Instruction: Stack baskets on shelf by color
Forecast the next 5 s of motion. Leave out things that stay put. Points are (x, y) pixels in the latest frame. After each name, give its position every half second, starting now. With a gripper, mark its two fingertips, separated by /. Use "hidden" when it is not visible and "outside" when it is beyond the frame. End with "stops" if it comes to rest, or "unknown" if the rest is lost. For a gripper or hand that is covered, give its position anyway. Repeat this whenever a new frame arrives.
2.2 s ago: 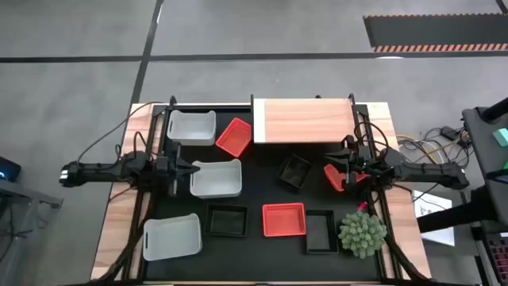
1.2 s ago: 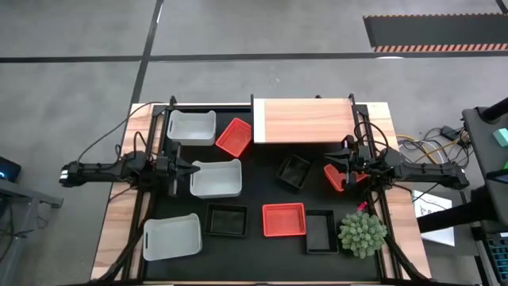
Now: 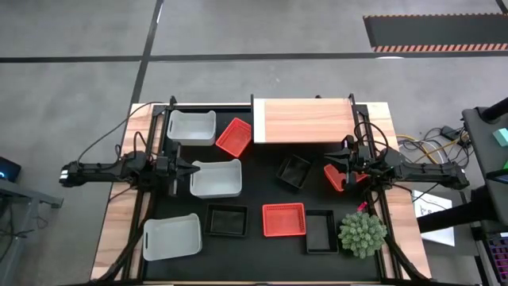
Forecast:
left gripper: (200, 168)/(200, 169) (200, 168)/(200, 169) (200, 168)/(200, 169) (196, 164)/(196, 165) (183, 158)/(183, 160) (167, 156)/(167, 157) (166, 156)/(166, 157) (167, 156)/(167, 158) (168, 159)/(168, 161) stops
right gripper: (324, 156)/(324, 155) (324, 156)/(324, 155) (324, 156)/(324, 155) (324, 156)/(324, 155) (325, 153)/(325, 151) (324, 150)/(324, 149) (312, 162)/(312, 160) (297, 179)/(297, 177) (291, 182)/(293, 177) (287, 181)/(292, 173) (284, 179)/(291, 172)

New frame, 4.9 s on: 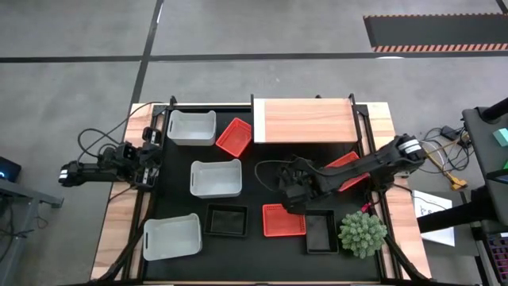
black basket: (294, 172) (294, 172) (291, 171) (282, 163) (271, 139) (283, 121) (279, 118) (275, 115) stops
right gripper: (284, 180)/(291, 172) (283, 179)/(289, 174) (282, 175)/(284, 174) (277, 167)/(280, 166) (278, 145)/(281, 145) (292, 125)/(295, 125) (290, 121)/(292, 121) (287, 118)/(290, 118) (285, 117)/(293, 117) (288, 115)/(295, 116) (288, 114)/(296, 116)

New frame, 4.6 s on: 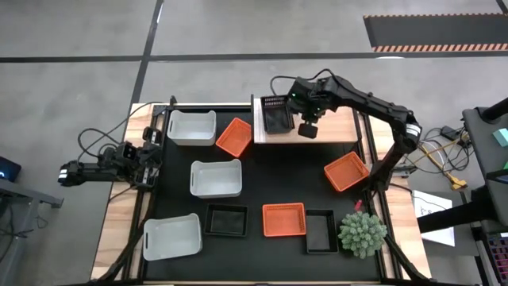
orange basket: (347, 171) (347, 171) (347, 171) (347, 171) (347, 171) (346, 172) (337, 175) (317, 179) (305, 176) (310, 155) (315, 133)
right gripper: (288, 114)/(296, 116) (289, 114)/(297, 116) (293, 120)/(301, 121) (313, 152)/(320, 149) (323, 169)/(330, 164) (326, 176)/(332, 172) (323, 176)/(325, 175) (314, 177)/(317, 176) (313, 175)/(315, 175) (318, 156)/(321, 156) (324, 138)/(326, 138)

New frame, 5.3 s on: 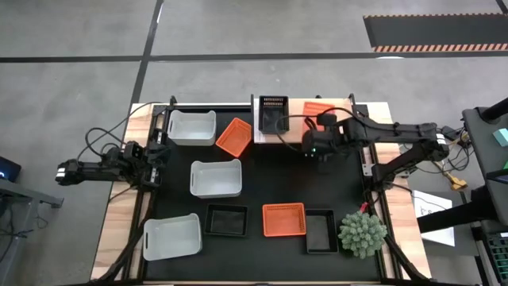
orange basket: (318, 121) (310, 116) (306, 114) stops
left gripper: (177, 162)/(177, 164) (177, 162)/(177, 164) (177, 162)/(177, 164) (177, 162)/(177, 164) (177, 162)/(177, 164) (177, 162)/(177, 164) (176, 163)/(176, 164) (177, 162)/(177, 164) (181, 162)/(181, 163) (200, 151)/(200, 153) (200, 150)/(200, 152)
right gripper: (327, 127)/(329, 127) (320, 122)/(323, 122) (316, 119)/(320, 119) (315, 118)/(320, 118) (314, 118)/(322, 119) (311, 138)/(320, 137) (307, 168)/(315, 164) (300, 183)/(308, 178) (294, 196)/(301, 190) (277, 183)/(283, 177) (255, 171)/(261, 164)

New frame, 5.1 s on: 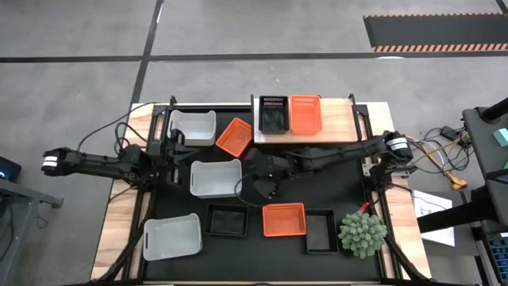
white basket: (216, 179) (216, 179) (216, 179) (215, 179) (215, 179) (214, 176) (216, 165) (237, 139) (269, 115) (296, 109) (317, 112)
left gripper: (200, 150)/(200, 152) (194, 148)/(194, 150) (191, 147)/(191, 148) stops
right gripper: (251, 169)/(256, 162) (240, 168)/(246, 161) (235, 169)/(242, 164) (234, 171)/(242, 166) (236, 171)/(240, 168) (237, 171)/(239, 170) (238, 167)/(241, 166) (256, 149)/(258, 148) (288, 126)/(290, 126) (313, 118)/(316, 118) (333, 120)/(335, 120)

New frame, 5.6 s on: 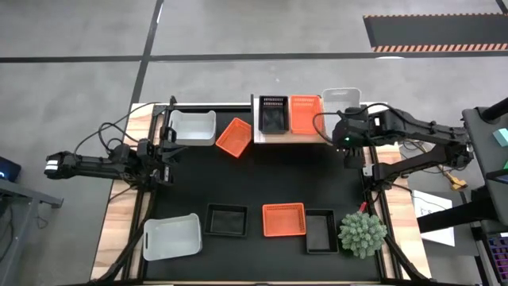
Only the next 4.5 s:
right gripper: (356, 122)/(359, 122) (353, 122)/(356, 122) (352, 122)/(358, 122) (351, 120)/(361, 120) (351, 121)/(360, 120) (350, 121)/(359, 119) (333, 140)/(340, 134) (305, 175)/(308, 165) (296, 187)/(297, 178) (291, 189)/(293, 180)

